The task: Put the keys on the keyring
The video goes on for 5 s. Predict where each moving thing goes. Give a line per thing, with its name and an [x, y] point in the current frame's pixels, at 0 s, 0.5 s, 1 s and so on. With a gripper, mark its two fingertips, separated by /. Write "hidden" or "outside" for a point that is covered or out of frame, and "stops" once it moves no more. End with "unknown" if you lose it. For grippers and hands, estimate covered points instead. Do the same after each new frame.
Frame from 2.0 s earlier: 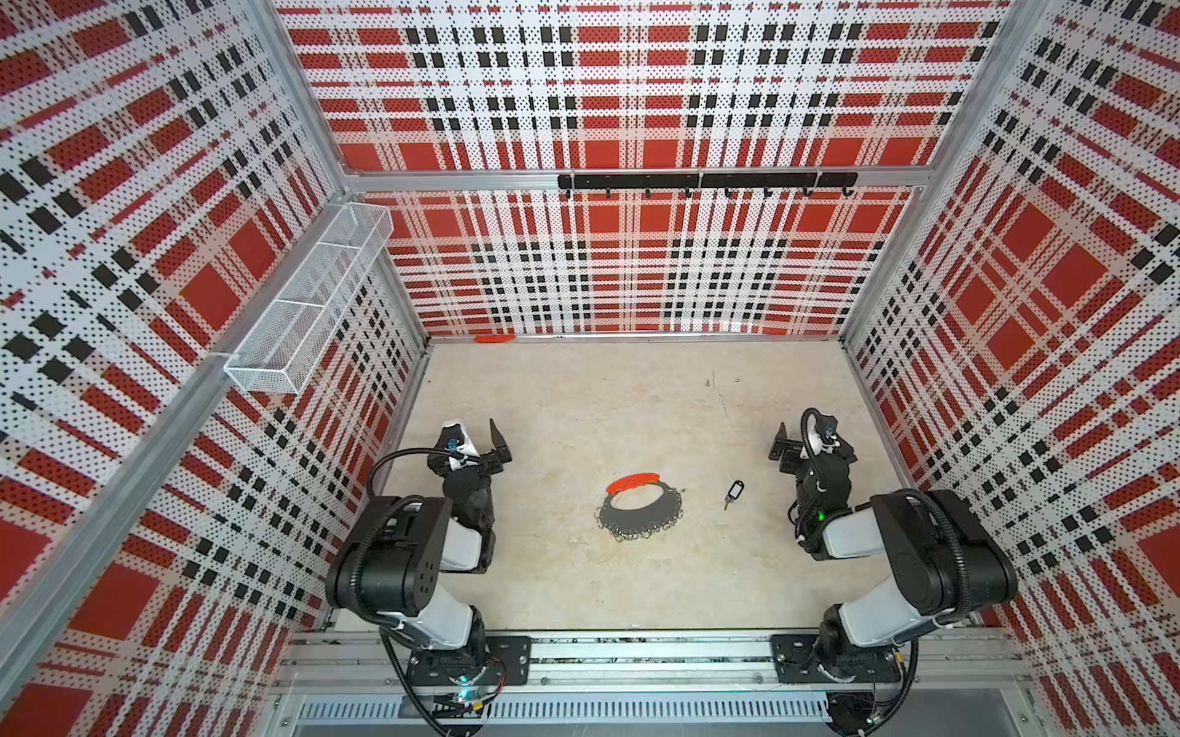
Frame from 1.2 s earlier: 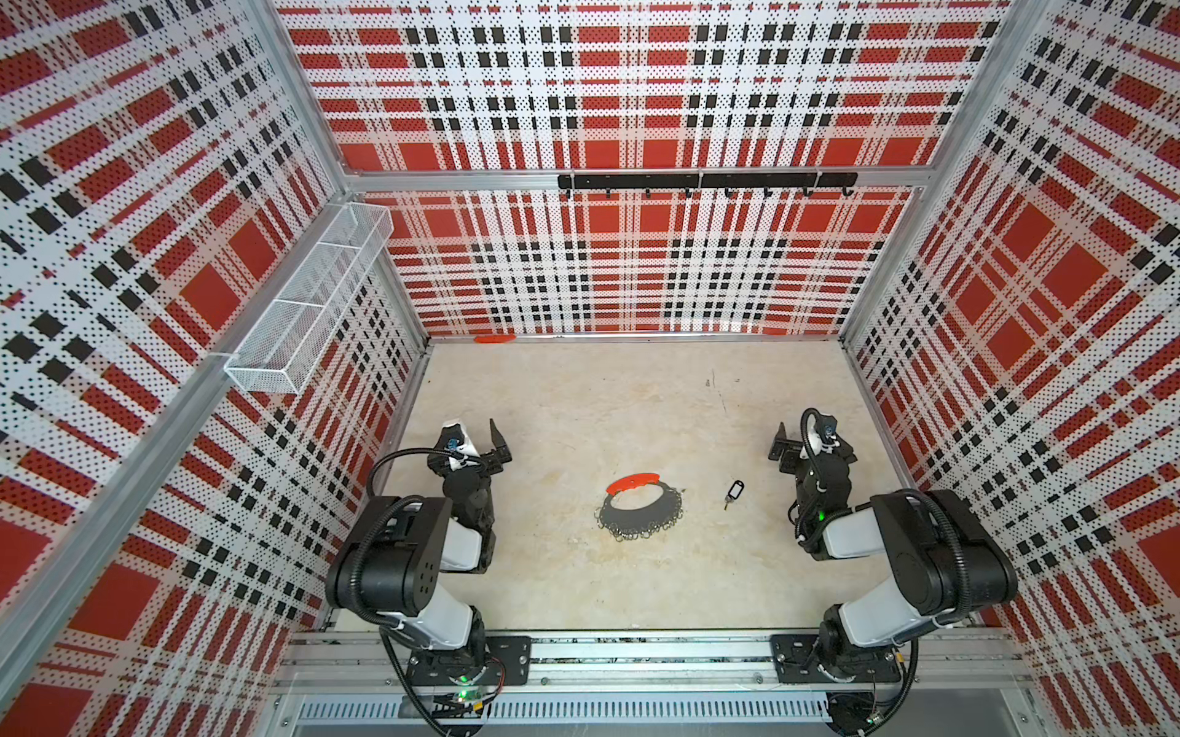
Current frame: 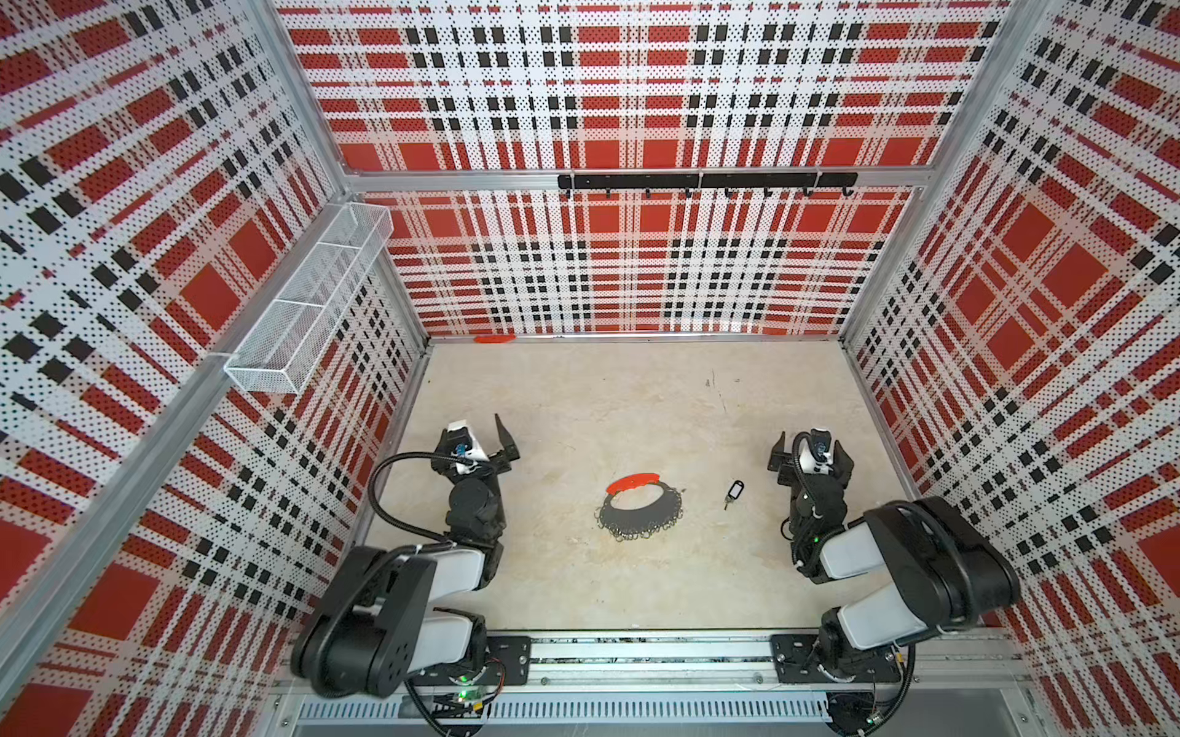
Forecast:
metal keyring plate with red handle: [638, 507] [638, 507] [638, 507] [638, 507] [638, 507] [638, 507] [638, 507] [638, 507] [638, 507] [640, 503] [667, 421]
robot's left gripper: [449, 430]/[498, 417] [531, 411]/[575, 411] [497, 432]/[537, 415] [480, 474]/[512, 448] [484, 471]/[515, 446] stops
robot's right gripper: [783, 434]/[833, 442] [809, 390]/[855, 418] [729, 454]/[759, 475] [687, 482]/[704, 499] [678, 484]/[691, 500] [678, 487]/[688, 499] [678, 483]/[685, 492] [680, 486]/[686, 494] [682, 490]/[686, 495] [684, 488]/[685, 490] [688, 423]/[689, 424]

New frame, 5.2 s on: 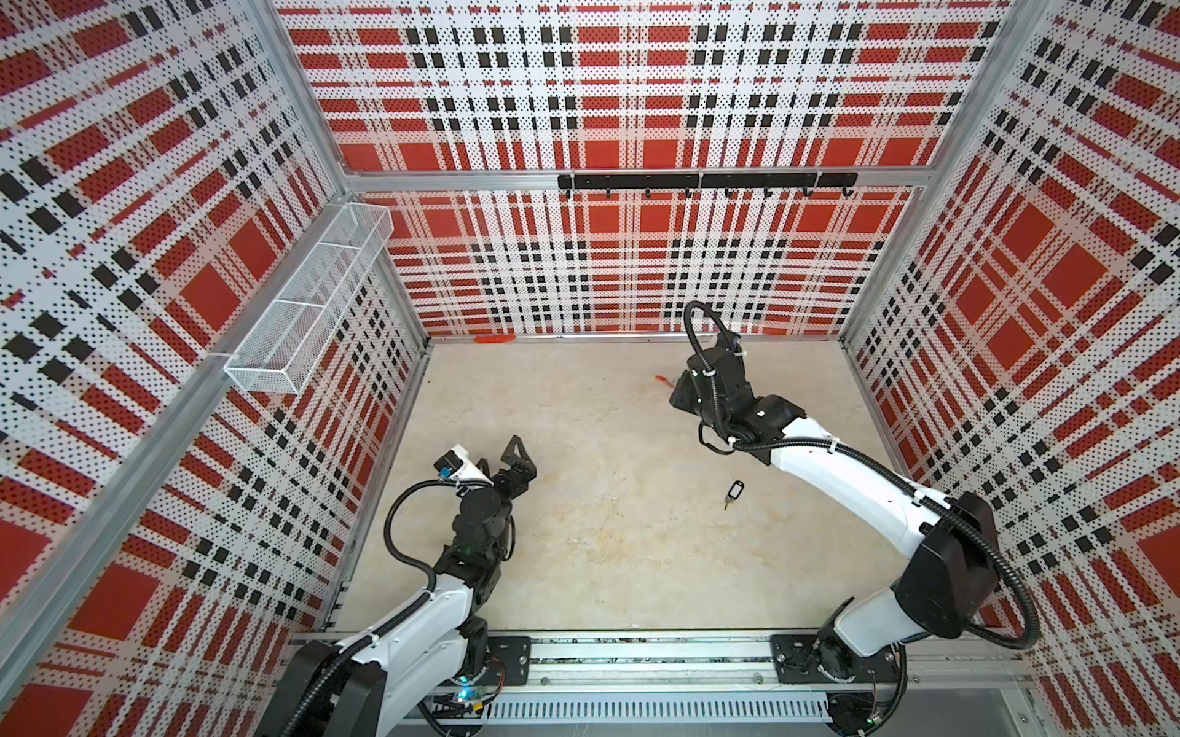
metal keyring plate with red handle: [678, 389] [660, 387] [641, 385] [640, 388] [644, 382] [646, 383] [644, 382] [639, 381] [629, 380] stops
robot's left gripper: [485, 460]/[517, 439] [497, 427]/[534, 407] [499, 380]/[531, 365] [568, 348]/[582, 346] [610, 336]/[615, 337] [623, 334]/[625, 334] [627, 332]/[628, 333] [632, 335]/[632, 336] stops
robot's right gripper: [685, 382]/[687, 383] [671, 372]/[672, 372] [656, 346]/[657, 345] [646, 343]/[646, 343] [638, 335]/[638, 335] [639, 333]/[639, 333] [636, 331]/[636, 330] [636, 330]/[636, 330] [632, 329]/[632, 329] [633, 334]/[635, 332] [669, 320]/[674, 319]

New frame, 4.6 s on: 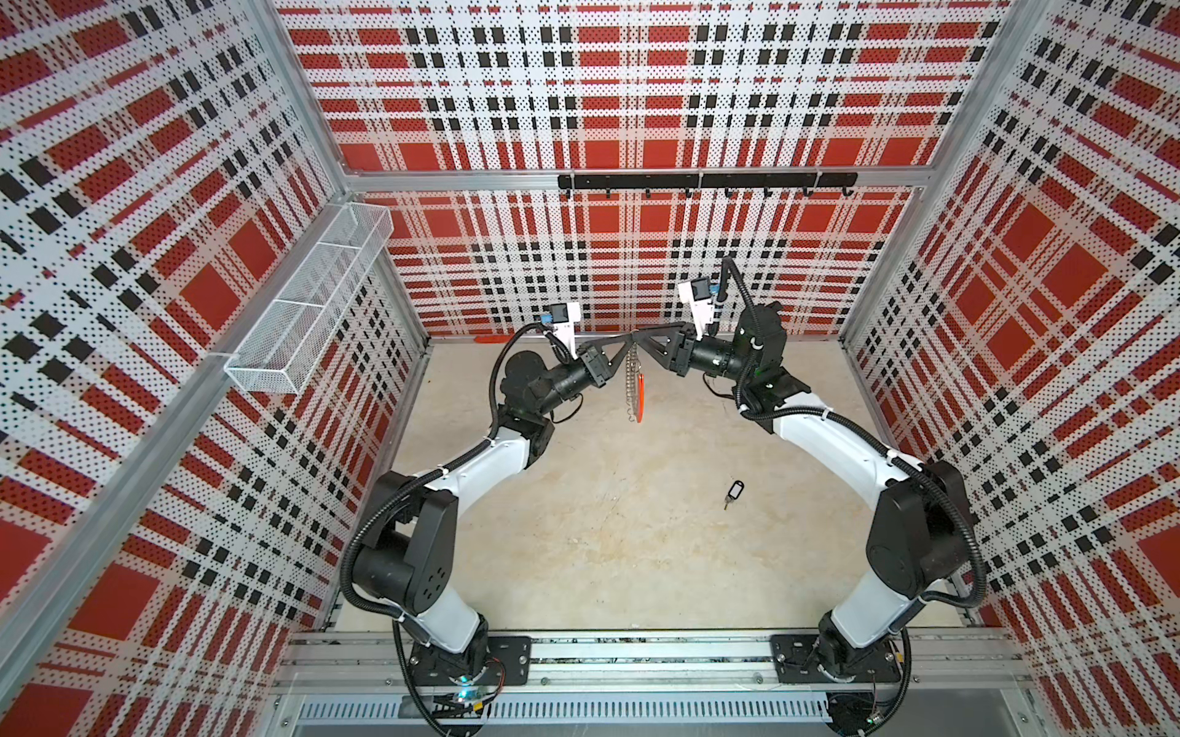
metal keyring plate with red handle: [634, 381] [627, 378] [651, 387] [662, 374] [655, 379] [655, 383] [662, 381] [662, 381] [654, 380] [651, 374] [651, 367]
robot's left gripper: [630, 337]/[630, 337] [633, 340]/[633, 340] [640, 346]/[641, 346] [655, 333]/[655, 333] [657, 338]/[657, 338] [657, 340]/[657, 340] [657, 340]/[657, 340] [657, 337]/[657, 337] [649, 330]/[657, 333] [610, 328]/[617, 329] [634, 320]/[639, 324]
robot's right gripper: [633, 336]/[637, 333] [688, 314]/[696, 312] [672, 342]/[674, 340] [660, 342]/[661, 339] [663, 336]/[663, 334] [665, 336]/[665, 334] [664, 338]/[665, 337] [663, 338]/[663, 337] [661, 336]/[661, 336] [661, 322]/[661, 322] [656, 320]/[656, 319]

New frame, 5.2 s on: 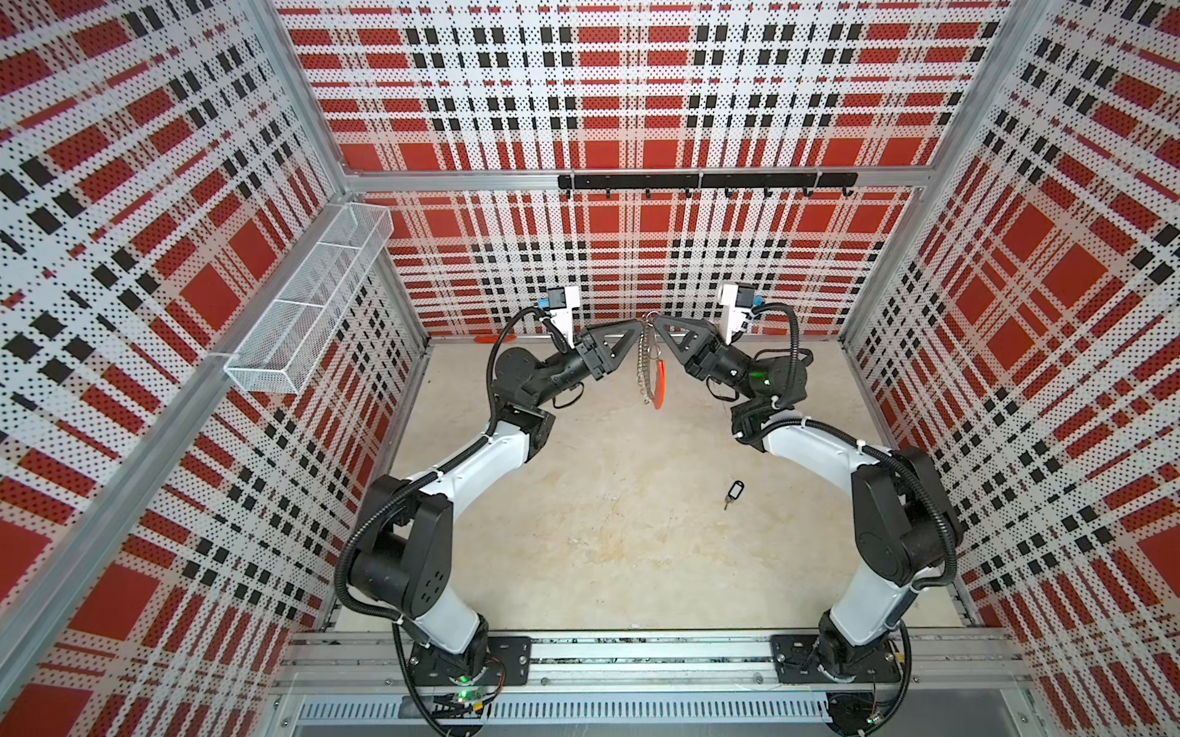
metal keyring plate with red handle: [651, 367] [648, 367] [645, 371] [650, 369] [660, 367] [667, 386] stops
robot's left gripper: [636, 323]/[641, 326] [645, 315]/[649, 319] [649, 316]/[650, 318] [651, 317]/[651, 317] [657, 322]/[658, 322] [661, 342]/[662, 342] stops
robot's right gripper: [656, 319]/[656, 319] [654, 321]/[654, 320] [653, 321]/[653, 321] [659, 321]/[659, 318] [679, 324]/[683, 318] [672, 351]/[674, 347] [668, 353]/[669, 350] stops

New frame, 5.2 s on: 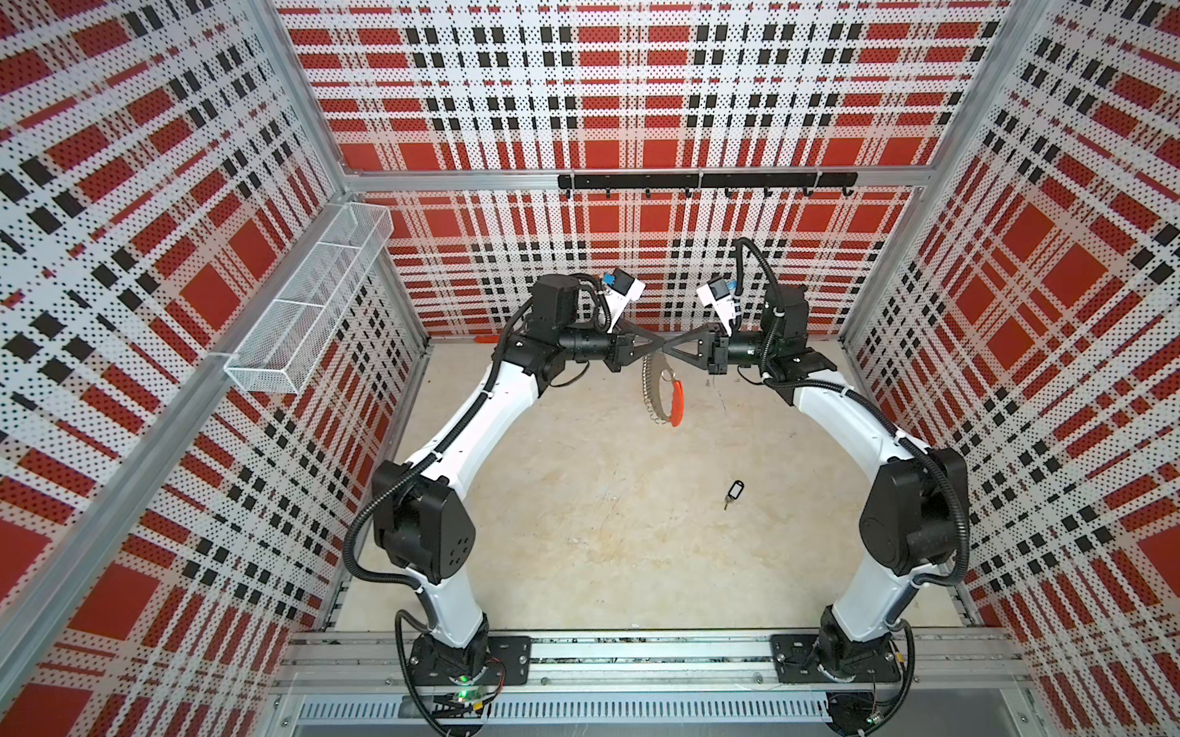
metal keyring plate with red handle: [662, 387] [658, 387] [664, 374] [669, 361] [667, 360] [656, 364] [648, 360] [647, 368] [651, 386] [646, 392] [632, 394]
robot's left gripper: [663, 343]/[664, 343] [643, 328]/[654, 334] [609, 319]/[618, 322] [645, 316]/[650, 319] [653, 308]/[656, 313] [657, 310]/[659, 312] [661, 311]/[662, 312] [659, 310]/[660, 310] [648, 331]/[649, 332] [634, 353]/[635, 353] [624, 368]/[624, 368]
robot's right gripper: [663, 348]/[663, 347] [663, 350]/[663, 349] [668, 324]/[668, 323] [669, 315]/[669, 315] [668, 313]/[668, 313] [666, 314]/[666, 314] [667, 314]/[666, 314] [666, 314]/[665, 313] [725, 317]/[750, 322] [761, 436]/[789, 447] [738, 491]/[751, 499]

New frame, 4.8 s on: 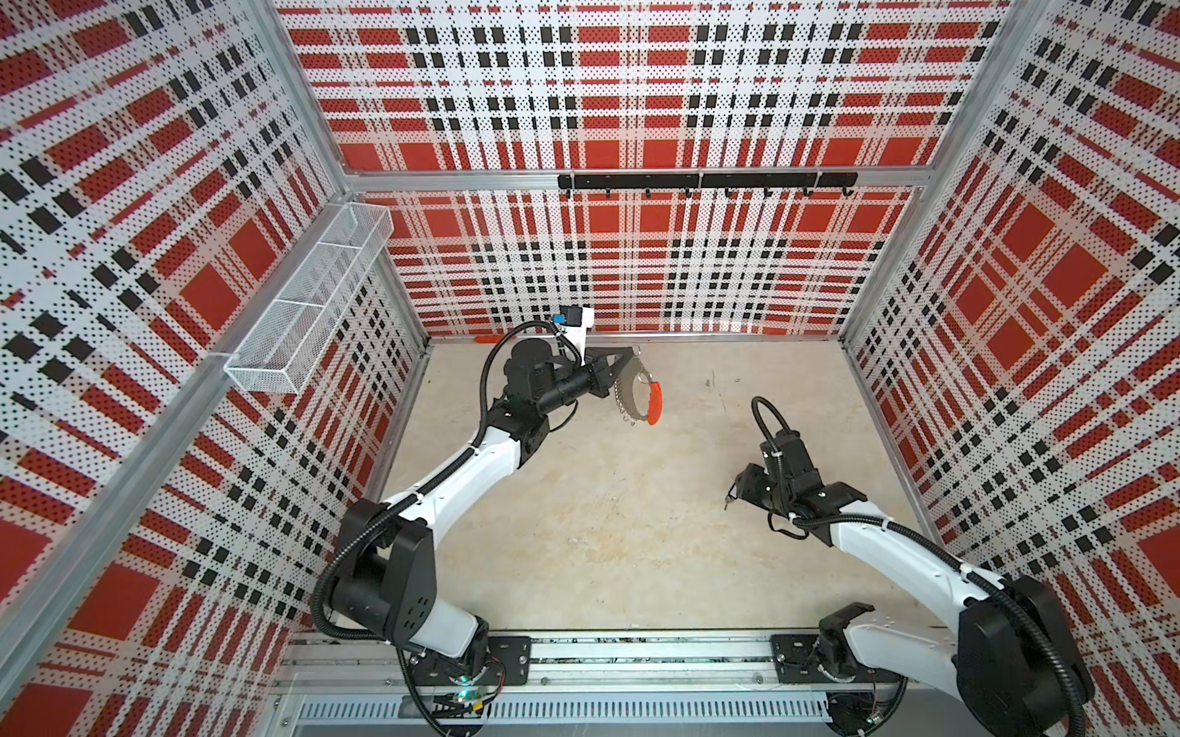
metal keyring plate with red handle: [636, 387] [627, 404] [606, 392] [604, 391] [609, 396] [607, 399] [627, 404] [636, 420] [649, 431] stops
key with black tag: [734, 494] [734, 494] [734, 494] [734, 494] [731, 488] [723, 474] [714, 431] [666, 404] [674, 403] [710, 437] hidden
robot's left gripper: [630, 351]/[630, 351] [614, 367]/[614, 367] [583, 351]/[583, 351] [599, 361]/[600, 361] [603, 365]/[603, 365] [604, 365]/[604, 366] [608, 368]/[609, 368] [624, 385]/[624, 385] [648, 392]/[648, 392] [643, 395]/[643, 396] [641, 403]/[641, 403]
robot's right gripper: [739, 478]/[755, 486] [735, 495]/[745, 502] [732, 501]/[741, 508] [728, 500]/[733, 504] [730, 498]/[731, 499] [732, 472]/[733, 473] [719, 423]/[720, 423] [677, 391]/[678, 391] [680, 382]/[680, 382] [723, 447]/[724, 447] [710, 453]/[711, 452]

